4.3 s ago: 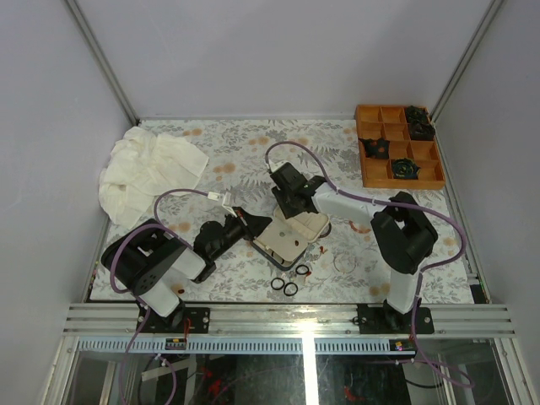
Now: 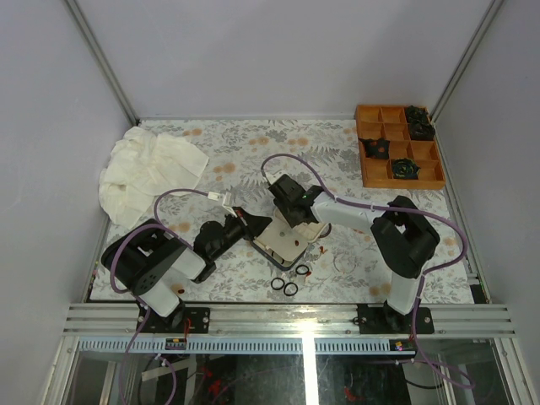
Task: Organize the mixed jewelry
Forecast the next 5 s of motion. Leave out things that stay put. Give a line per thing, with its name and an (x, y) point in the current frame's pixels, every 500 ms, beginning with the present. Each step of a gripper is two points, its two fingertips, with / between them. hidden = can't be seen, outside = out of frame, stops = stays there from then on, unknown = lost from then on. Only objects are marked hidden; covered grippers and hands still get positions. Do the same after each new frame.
robot's right gripper: (294, 219)/(302, 213) (296, 216)/(301, 212) (292, 217)/(298, 212) (305, 205)/(313, 201) (312, 196)/(321, 193) (313, 197)/(316, 196) (313, 193)/(313, 193) (310, 189)/(310, 189) (304, 191)/(304, 191) (306, 194)/(306, 194) (305, 199)/(314, 197)

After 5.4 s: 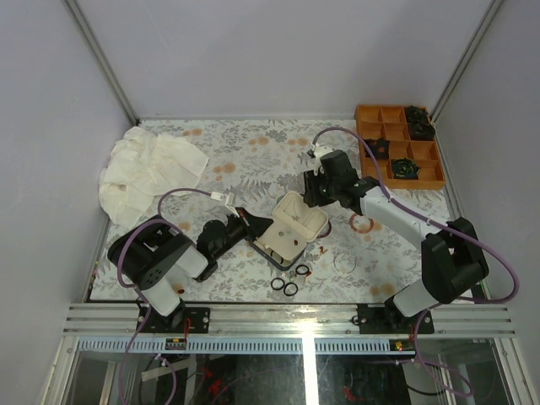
robot's right gripper: (304, 200)/(314, 197) (291, 221)/(298, 219) (291, 222)/(298, 220) (290, 220)/(297, 217) (293, 223)/(295, 222) (286, 225)/(291, 222) (282, 223)/(289, 220) (286, 219)/(293, 217) (282, 214)/(289, 212) (279, 218)/(286, 216) (282, 219)/(289, 217)

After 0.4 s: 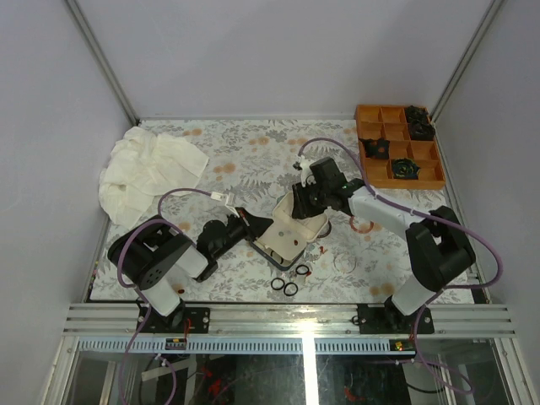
robot's right gripper: (293, 216)/(299, 213) (290, 224)/(297, 221) (291, 219)/(298, 217) (290, 223)/(297, 220) (288, 225)/(291, 224) (283, 223)/(289, 220) (286, 219)/(293, 217) (284, 215)/(291, 213) (279, 216)/(286, 214) (281, 220)/(288, 218) (283, 218)/(290, 216)

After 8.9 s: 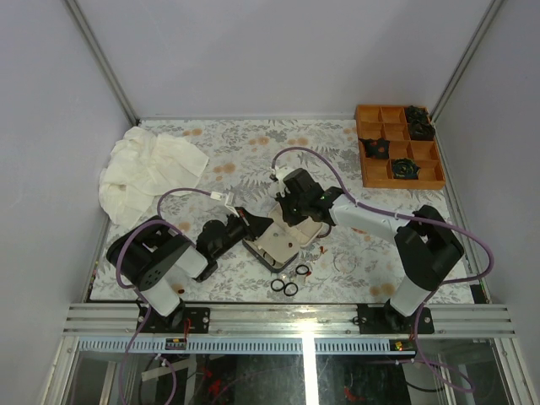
cream-lined jewelry box: (283, 235) (283, 235) (283, 235) (283, 235) (283, 235) (283, 235) (283, 235) (280, 234) (274, 231) (269, 231) (264, 230)
robot's left gripper: (271, 215)/(271, 215) (271, 215)/(271, 215) (270, 210)/(270, 210) (267, 210)/(269, 210) (264, 210)/(266, 210) (263, 210)/(264, 210) (263, 210)/(264, 210) (262, 211)/(263, 211) (253, 204)/(254, 204) (244, 205)/(246, 205) (243, 206)/(245, 206)
robot's right gripper: (285, 218)/(285, 218) (285, 215)/(286, 215) (302, 203)/(309, 200) (313, 206)/(323, 204) (305, 198)/(307, 197) (301, 198)/(310, 197) (309, 204)/(311, 203) (306, 198)/(306, 198) (278, 198)/(278, 198) (260, 199)/(260, 199) (264, 193)/(264, 193)

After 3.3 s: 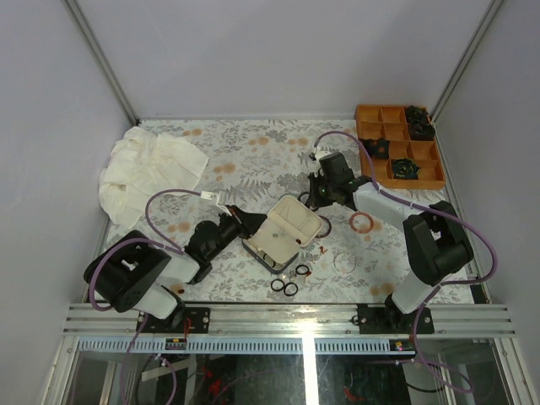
cream-lined jewelry box: (283, 235) (276, 232) (271, 231) (265, 230) (264, 231) stops
robot's left gripper: (263, 211)/(264, 211) (257, 206)/(259, 206) (246, 206)/(247, 205) (243, 205)/(245, 205) (246, 211)/(247, 211) (244, 231)/(246, 230) (241, 240)/(242, 240) (243, 250)/(244, 249) (246, 259)/(247, 259) stops
robot's right gripper: (309, 202)/(309, 202) (292, 194)/(292, 194) (261, 197)/(261, 197) (261, 193)/(261, 193) (265, 194)/(265, 194) (265, 194)/(265, 194) (266, 197)/(266, 197) (266, 197)/(266, 197) (266, 197)/(266, 197) (269, 199)/(278, 194) (298, 239)/(303, 236)

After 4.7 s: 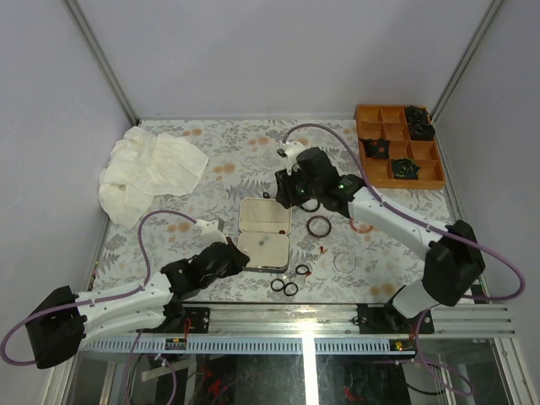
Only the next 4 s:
robot's left gripper: (247, 257)/(248, 257) (248, 256)/(249, 256) (248, 257)/(249, 257) (249, 256)/(249, 256) (248, 256)/(249, 255) (248, 255)/(249, 255) (248, 255)/(249, 255) (247, 254)/(250, 253) (247, 248)/(255, 247)
robot's right gripper: (277, 199)/(287, 193) (296, 262)/(301, 259) (287, 276)/(291, 272) (277, 273)/(282, 268) (281, 277)/(285, 273) (281, 277)/(284, 274) (283, 274)/(283, 274) (287, 266)/(287, 266) (294, 257)/(294, 257)

